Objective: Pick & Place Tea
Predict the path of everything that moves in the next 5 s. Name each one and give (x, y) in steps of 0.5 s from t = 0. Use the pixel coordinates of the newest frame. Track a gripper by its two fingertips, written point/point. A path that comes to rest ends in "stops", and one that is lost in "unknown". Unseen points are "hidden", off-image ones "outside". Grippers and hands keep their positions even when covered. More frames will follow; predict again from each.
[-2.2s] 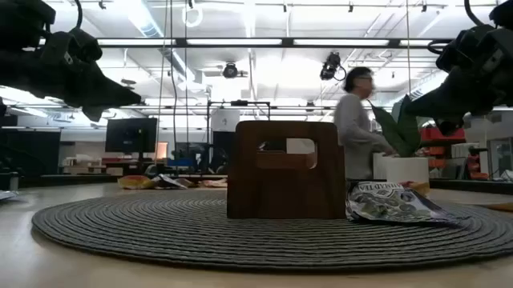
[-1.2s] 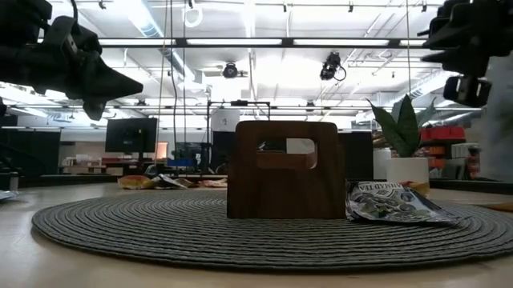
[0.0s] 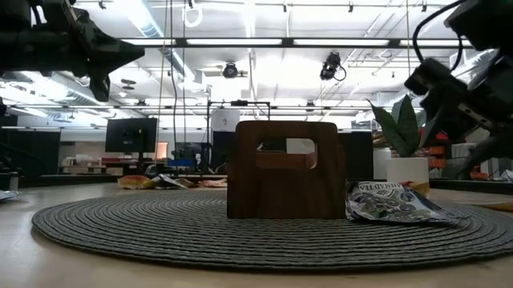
orange tea packet: (414, 189) (414, 189) (414, 189) (388, 169) (362, 149) (332, 106) (309, 56) (297, 20) (282, 3) (275, 2) (271, 1)
robot's left gripper: (147, 55)/(146, 54) (147, 52)/(146, 51) (146, 52)/(146, 51) (146, 43)/(145, 41) (143, 30)/(143, 28) (147, 43)/(144, 31) (165, 43)/(162, 17) (196, 24)/outside (227, 17)/outside (254, 14)/outside (259, 13)/outside
robot's right gripper: (420, 151)/(456, 176) (399, 174)/(432, 197) (398, 182)/(422, 199) (403, 187)/(404, 188) (372, 155)/(372, 156) (341, 105)/(341, 105) (316, 57)/(316, 57) (303, 19)/(303, 19) (289, 5)/(289, 5) (277, 1)/(277, 1) outside

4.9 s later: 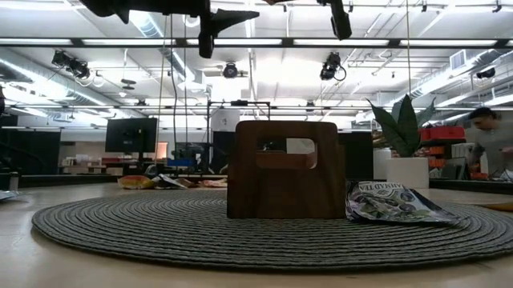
orange tea packet: (272, 1) (270, 1) (269, 1) hidden hidden hidden hidden hidden hidden hidden (290, 45)
robot's left gripper: (259, 14)/outside (259, 8)/outside outside outside outside outside outside outside outside (245, 4)/outside (249, 14)/(247, 4)
robot's right gripper: outside outside outside outside outside outside outside outside outside outside (312, 32)/(312, 32)

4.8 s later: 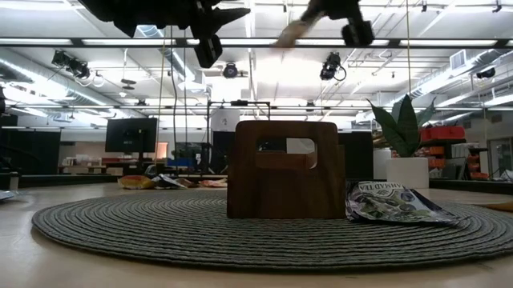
orange tea packet: (290, 34) (291, 62) (291, 90) (282, 130) (284, 145) (281, 148) hidden hidden hidden hidden hidden
robot's left gripper: (249, 14)/(247, 1) (236, 4)/outside outside outside outside outside outside outside stops
robot's right gripper: (304, 21)/(304, 21) (311, 39)/(311, 39) (299, 73)/(299, 73) (288, 111)/(288, 111) (291, 129)/(291, 129) (287, 131)/(287, 131) (283, 130)/(285, 130) (280, 126)/(291, 132) (333, 117)/(345, 127) (450, 103)/(445, 113) (454, 47)/(461, 62)

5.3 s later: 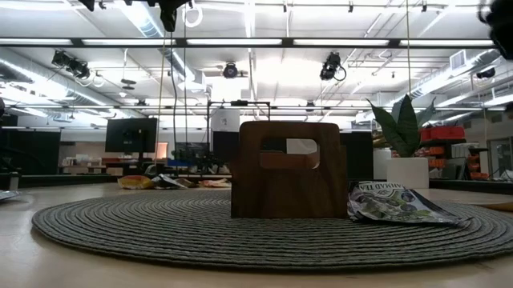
yellow and red tea packet: (503, 206) (503, 206) (503, 206) (503, 206) (493, 193) (470, 176) (440, 151) (394, 101) (341, 49) (316, 20) hidden
robot's left gripper: outside outside outside outside outside outside outside outside outside (218, 1)/outside outside
robot's right gripper: outside outside outside outside outside outside (484, 146)/(484, 146) (423, 97)/(423, 97) (361, 46)/(361, 46) outside outside

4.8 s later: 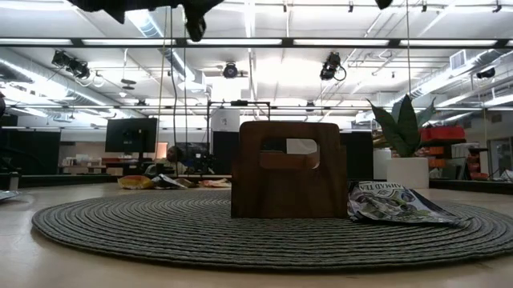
yellow and red tea packet: hidden hidden hidden hidden hidden hidden hidden (257, 1) (259, 0) (285, 14) (290, 43)
robot's left gripper: outside outside outside outside outside outside (247, 5)/(247, 4) (245, 5)/(245, 5) (249, 11)/(248, 8) (244, 39)/(242, 26) (215, 7)/(215, 0)
robot's right gripper: outside outside outside outside outside outside outside outside/(278, 1) outside (305, 6)/(305, 6) (306, 30)/(306, 30)

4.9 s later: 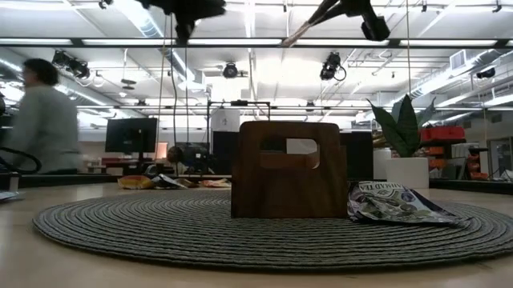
yellow and red tea packet: (294, 36) (276, 70) (271, 115) (274, 147) (271, 150) (274, 153) stops
robot's left gripper: (222, 12)/(222, 5) outside outside outside outside outside outside (156, 34)/(158, 28) (159, 76)/(160, 71) (144, 123)/(144, 122) (137, 153)/(138, 154)
robot's right gripper: (309, 24)/(309, 24) (289, 58)/(289, 58) (283, 101)/(283, 101) (285, 127)/(285, 127) (276, 139)/(276, 139) (277, 140)/(282, 143) (267, 115)/(284, 127) (284, 87)/(298, 99) (306, 52)/(315, 63) (319, 34)/(325, 46) (321, 32)/(327, 44)

